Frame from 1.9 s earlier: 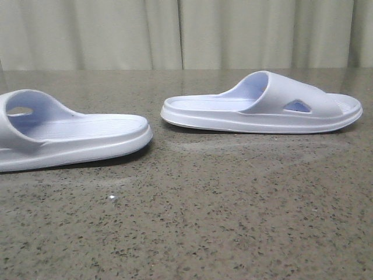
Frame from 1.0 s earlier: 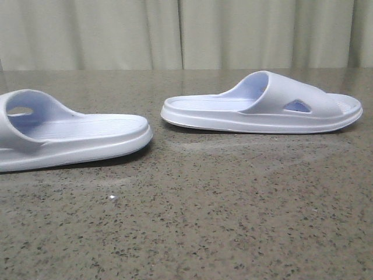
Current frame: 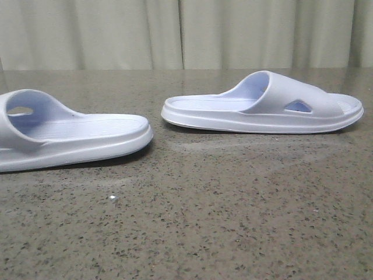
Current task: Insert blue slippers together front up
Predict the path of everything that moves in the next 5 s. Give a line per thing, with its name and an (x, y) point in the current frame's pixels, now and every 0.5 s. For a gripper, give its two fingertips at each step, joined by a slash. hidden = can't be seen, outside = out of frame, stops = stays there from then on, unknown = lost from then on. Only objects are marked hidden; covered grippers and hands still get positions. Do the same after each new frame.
light blue slipper: (61, 134) (61, 134) (61, 134) (61, 134) (61, 134) (61, 134) (61, 134) (61, 134) (61, 134) (60, 128) (59, 121)

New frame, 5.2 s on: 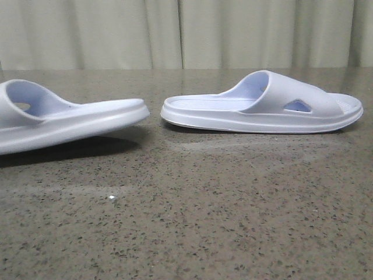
light blue slipper: (58, 118) (60, 110) (64, 91) (67, 72) stops
light blue slipper: (263, 107) (263, 107) (263, 107) (263, 107) (263, 107) (263, 107) (263, 107) (259, 104) (253, 100) (254, 101) (258, 61)
right gripper: outside outside outside outside (337, 42)/(372, 88) (327, 69)/(368, 115) (319, 76)/(356, 121) (319, 88)/(346, 121) (321, 102)/(338, 119) (327, 108)/(339, 118) (331, 47)/(346, 55)

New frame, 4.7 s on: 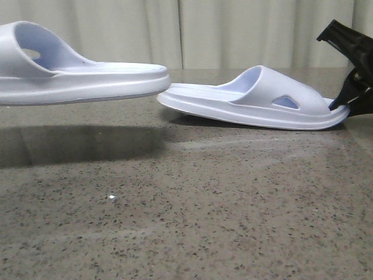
light blue slipper: (67, 72) (67, 73) (67, 79) (68, 68) (70, 54) (72, 53) (72, 40) (77, 52) (77, 73) (77, 66) (77, 52)
light blue slipper: (256, 102) (259, 34) (243, 14) (180, 7) (155, 6) (160, 16) (154, 13) (159, 19) (163, 30) (161, 32) (159, 31)
right gripper: (330, 108)/(342, 117) (332, 6)/(349, 13) outside outside outside outside (265, 0)/(279, 12) (266, 2)/(281, 12) (262, 6)/(280, 14) (262, 16)/(278, 27) (263, 28)/(277, 42)

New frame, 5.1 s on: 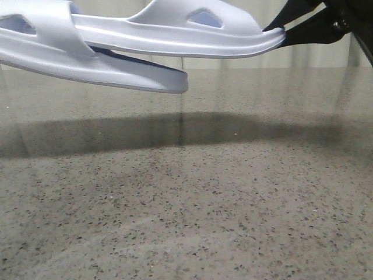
light blue slipper: (77, 50) (78, 44) (91, 35) (107, 21) (116, 15) (114, 21) (109, 26) (105, 34) (100, 35) (93, 39) (89, 39)
light blue slipper: (159, 30) (160, 26) (177, 13) hidden hidden (206, 5) (190, 10) (175, 21) (165, 23) (157, 27) (150, 28)
right gripper: (263, 30)/(276, 45) (263, 25)/(276, 40) (282, 9)/(295, 24) outside outside (302, 3)/(309, 17) (290, 11)/(297, 28) (277, 31)/(284, 50) (261, 40)/(269, 58) (244, 44)/(253, 61) (233, 43)/(242, 60)

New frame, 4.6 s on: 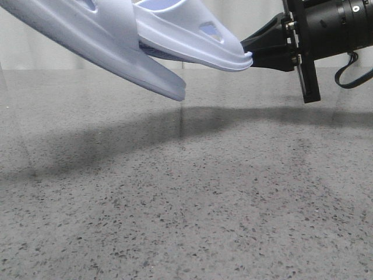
light blue slipper: (92, 40) (88, 39) (84, 39) (84, 37) (88, 34) (95, 37) (108, 62) (122, 88) (136, 111) (149, 121) (150, 119)
light blue slipper: (155, 29) (149, 27) (142, 26) (142, 23) (149, 17) (158, 17) (174, 42) (189, 68) (203, 89) (210, 94) (212, 94)
left gripper: outside outside outside outside outside outside outside outside (41, 78)/(37, 102) (56, 101)/(50, 121) (58, 99)/(51, 119)
right gripper: (241, 45)/(249, 62) (231, 42)/(240, 60) (221, 40)/(231, 57) (216, 31)/(223, 55) (219, 15)/(218, 52) (221, 1)/(214, 51) outside outside outside outside outside

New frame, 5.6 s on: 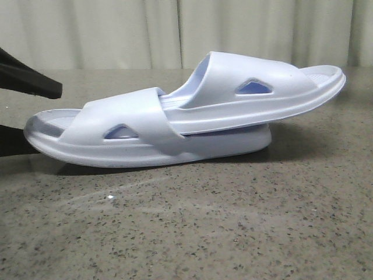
left gripper: (61, 91)/(49, 145) (62, 81)/(48, 144) outside outside outside outside outside outside outside outside outside

